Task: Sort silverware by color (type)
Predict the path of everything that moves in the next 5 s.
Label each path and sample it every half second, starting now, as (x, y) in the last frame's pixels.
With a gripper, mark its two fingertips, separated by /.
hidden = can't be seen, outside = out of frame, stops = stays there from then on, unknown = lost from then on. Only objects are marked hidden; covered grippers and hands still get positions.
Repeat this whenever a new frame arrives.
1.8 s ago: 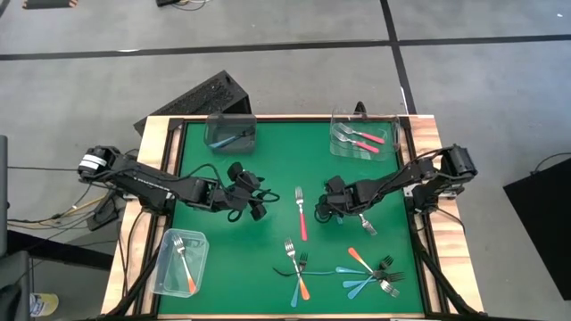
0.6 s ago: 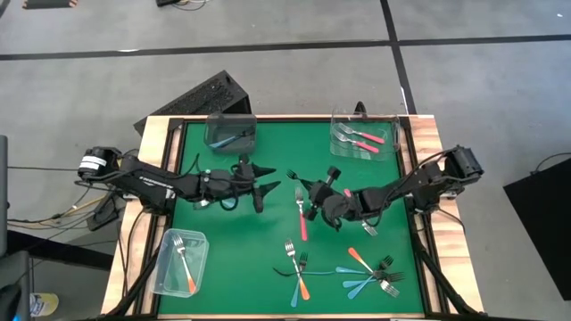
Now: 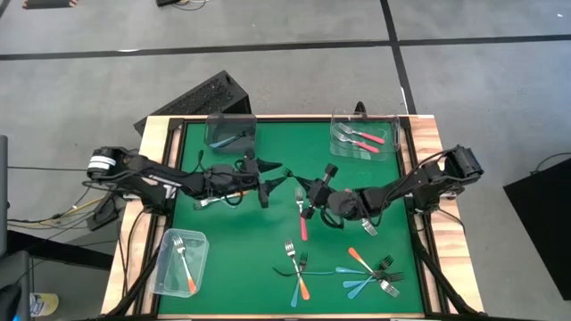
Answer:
blue-handled black fork: (305, 184) (305, 184) hidden hidden hidden hidden (233, 133) stops
robot's left gripper: (283, 165)/(287, 177) (289, 166)/(292, 171) (271, 153)/(271, 153) (238, 122)/(238, 122) (232, 129)/(232, 129) (224, 112)/(226, 121) (257, 147)/(260, 156) (269, 180)/(270, 189) (262, 187)/(264, 194) (274, 191)/(276, 199) (283, 187)/(286, 195)
robot's right gripper: (297, 178)/(297, 178) (297, 179)/(298, 178) (300, 179)/(302, 176) (301, 180)/(303, 177) (301, 180)/(303, 178) (301, 180)/(303, 178) (312, 197)/(313, 195) (328, 201)/(330, 199) (325, 220)/(328, 215) (340, 239)/(344, 233) (369, 236)/(375, 233)

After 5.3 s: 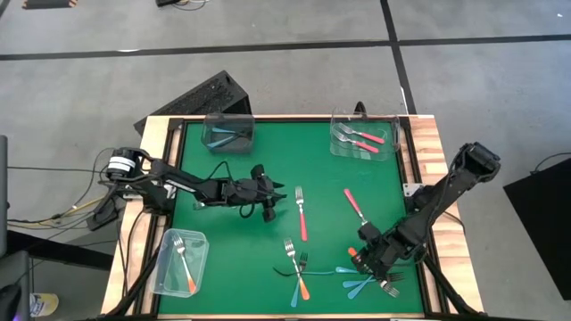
orange-handled silver fork: (373, 272) (372, 270) (366, 256) (346, 220) (332, 213) (317, 213) (310, 212) (295, 209) (276, 204) hidden (189, 244)
blue-handled black fork: (372, 280) (372, 279) (367, 271) (352, 253) stops
blue-handled black fork: (370, 277) (370, 277) (367, 273) (355, 258) stops
blue-handled black fork: (368, 273) (368, 273) (365, 271) (352, 265) (349, 272) stops
robot's left gripper: (285, 187)/(287, 195) (285, 187)/(287, 195) (285, 187)/(287, 195) (291, 190)/(293, 199) (304, 194)/(304, 204) (308, 202)/(307, 212) (308, 210)/(305, 220) (308, 211)/(307, 215) (288, 205)/(288, 205) (223, 232)/(223, 233) (193, 253)/(193, 253)
robot's right gripper: (361, 259)/(366, 255) (369, 272)/(374, 268) (359, 254)/(360, 254) (339, 208)/(340, 208) (320, 205)/(320, 205) (302, 209)/(302, 208) (301, 210)/(302, 209) (299, 212)/(300, 211) (313, 205)/(316, 199) (320, 192)/(324, 187) (320, 191)/(324, 186)

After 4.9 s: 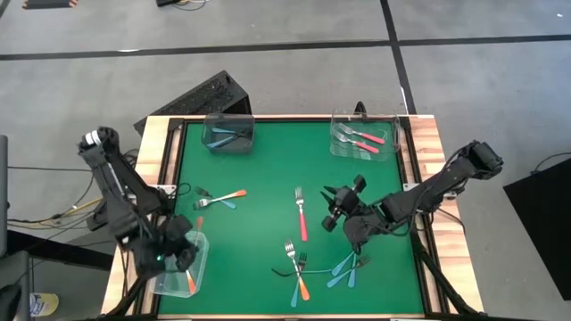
orange-handled silver fork: (190, 243) (183, 251) (188, 254) (191, 256) (193, 256) (190, 257) (182, 258) stops
robot's left gripper: (198, 248)/(199, 249) (187, 257)/(187, 258) (186, 257)/(188, 259) (193, 236)/(201, 244) (179, 242)/(188, 248) (192, 236)/(199, 242) (166, 234)/(175, 239) (186, 217)/(194, 223) (221, 198)/(228, 205) (265, 206)/(268, 216) (267, 182)/(271, 192)
robot's right gripper: (320, 192)/(324, 187) (319, 188)/(323, 183) (317, 189)/(321, 184) (317, 189)/(321, 184) (318, 190)/(322, 185) (318, 191)/(322, 186) (318, 191)/(322, 186) (319, 192)/(323, 187) (329, 204)/(332, 198) (349, 199)/(353, 195) (356, 198)/(362, 193)

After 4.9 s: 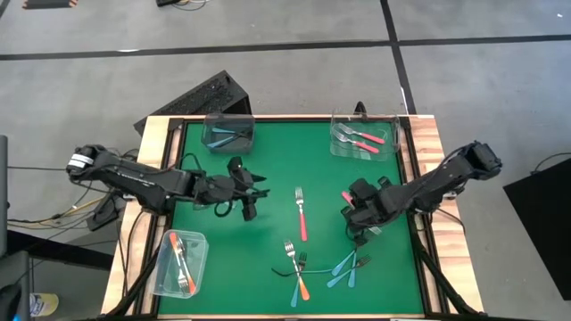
pink-handled silver fork: (360, 213) (360, 213) (359, 208) (356, 201) (354, 193) (365, 153) (366, 143) stops
robot's left gripper: (266, 180)/(270, 190) (268, 185)/(271, 195) (264, 189)/(267, 199) (262, 189)/(265, 199) (258, 177)/(262, 186) (251, 172)/(256, 180) (248, 172)/(254, 180) (247, 172)/(253, 180) (249, 178)/(255, 186) (261, 189)/(265, 198) (257, 172)/(262, 181)
robot's right gripper: (355, 197)/(361, 193) (357, 210)/(364, 202) (356, 213)/(359, 209) (350, 207)/(351, 205) (353, 195)/(354, 192) (366, 148)/(366, 146) (369, 132)/(371, 129) (360, 146)/(369, 135) (342, 190)/(352, 179) (355, 236)/(364, 226) (363, 246)/(372, 235)

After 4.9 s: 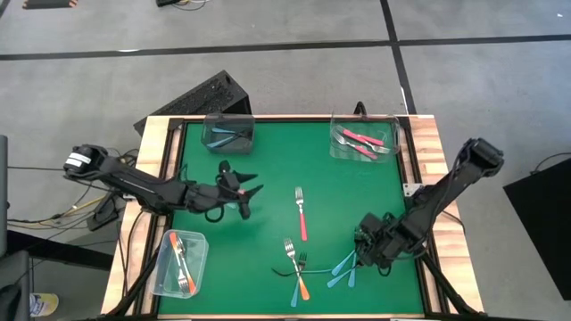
blue-handled black fork: (352, 253) (353, 253) (352, 253) (344, 256) (344, 256) (342, 259) (341, 260) (339, 261) (336, 248) (339, 222) (332, 205)
blue-handled black fork: (355, 258) (356, 258) (355, 258) (352, 257) (352, 257) (351, 257) (351, 257) (350, 256) (341, 258) (330, 260) (326, 259)
blue-handled black fork: (349, 272) (349, 272) (349, 272) (348, 274) (348, 274) (348, 274) (348, 274) (346, 274) (343, 276) (342, 281) (343, 285)
robot's left gripper: (258, 176)/(263, 185) (253, 174)/(258, 183) (251, 171)/(256, 179) (251, 171)/(256, 179) (251, 174)/(257, 182) (252, 172)/(258, 180) (253, 173)/(258, 181) (252, 174)/(258, 182) (252, 173)/(258, 181) (255, 177)/(260, 186) (281, 188)/(284, 198)
robot's right gripper: (361, 248)/(369, 237) (369, 240)/(378, 229) (368, 241)/(374, 233) (364, 232)/(366, 229) (360, 230)/(367, 225) (359, 231)/(359, 231) (358, 231)/(361, 227) (355, 240)/(358, 235) (355, 229)/(355, 229) (350, 209)/(350, 209) (331, 200)/(331, 200)

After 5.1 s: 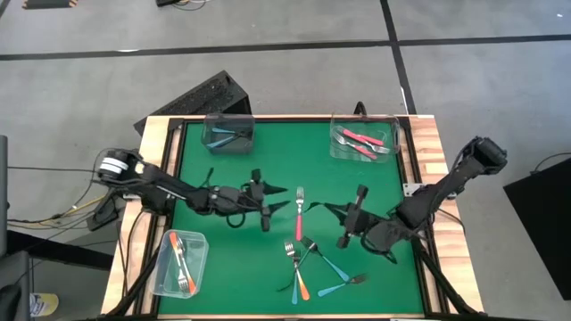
blue-handled black fork: (326, 207) (319, 209) (321, 210) (311, 201) (280, 178) (248, 155) (223, 136) hidden hidden hidden (225, 140)
robot's left gripper: (288, 191)/(291, 201) (304, 207)/(303, 215) (292, 201)/(291, 208) (293, 204)/(293, 213) (264, 168)/(264, 168) (218, 134)/(218, 134) (215, 118)/(216, 122) (226, 121)/(232, 130) (265, 162)/(268, 171) (266, 175)/(269, 185) (266, 174)/(270, 184)
robot's right gripper: (325, 203)/(325, 203) (317, 204)/(317, 204) (319, 208)/(319, 207) (313, 197)/(313, 197) (311, 192)/(314, 187) (312, 195)/(315, 190) (312, 208)/(315, 203) (323, 220)/(326, 215) (318, 257)/(319, 251) (317, 255)/(321, 244) (321, 240)/(321, 239)

